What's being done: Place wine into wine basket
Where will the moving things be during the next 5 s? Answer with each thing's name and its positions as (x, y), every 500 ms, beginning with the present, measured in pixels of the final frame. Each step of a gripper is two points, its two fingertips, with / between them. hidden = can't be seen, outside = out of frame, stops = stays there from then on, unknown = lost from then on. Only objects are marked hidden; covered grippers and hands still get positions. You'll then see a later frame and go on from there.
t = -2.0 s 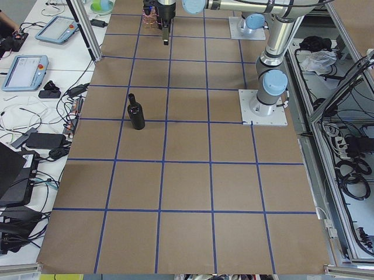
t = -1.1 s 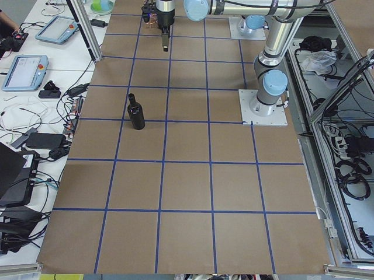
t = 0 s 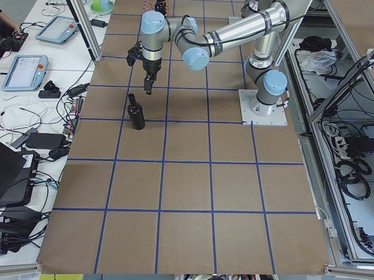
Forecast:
dark wine bottle: (136, 113) (136, 113) (136, 113) (136, 113) (136, 113) (136, 113) (136, 111) (137, 104) (140, 95) (157, 70) (168, 54)
robot's left gripper: (149, 94)/(154, 81) (139, 101)/(144, 87) (134, 106)/(139, 92) (130, 106)/(135, 92) (130, 106)/(134, 92) (129, 106)/(131, 96) (128, 105)/(130, 97) (128, 103)/(130, 98) (132, 83)/(133, 78) (152, 55)/(153, 51) (168, 39)/(168, 36)

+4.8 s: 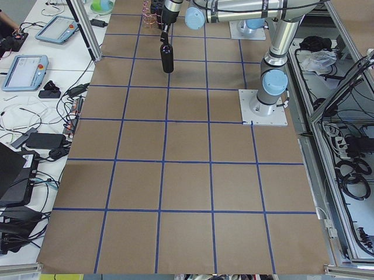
dark wine bottle: (167, 55) (170, 53) (174, 50) (178, 48) (180, 48) (182, 49) stops
robot's left gripper: (162, 43)/(163, 39) (172, 36)/(172, 33) (174, 36)/(174, 32) (176, 37)/(176, 33) (178, 37)/(177, 34) (180, 39)/(179, 35) (180, 39)/(179, 36) (180, 40)/(178, 31) (169, 38)/(167, 28) (163, 45)/(163, 33) (169, 45)/(169, 32)
robot's right gripper: outside outside outside outside outside outside outside outside outside outside (180, 1)/outside

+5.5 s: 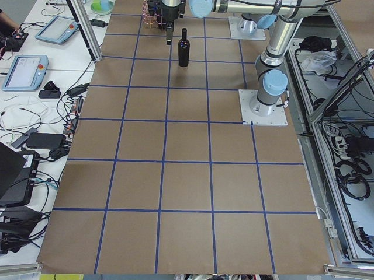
dark wine bottle: (183, 50) (183, 50) (183, 50) (183, 50) (183, 50) (184, 50) (184, 50) (182, 44) (179, 37) hidden hidden
robot's right gripper: (182, 19)/(183, 9) (184, 30)/(184, 21) (183, 36)/(184, 27) (182, 40)/(183, 31) (182, 40)/(183, 33) (183, 41)/(184, 34) (184, 40)/(184, 37) (183, 37)/(183, 34) (176, 14)/(176, 11) outside outside

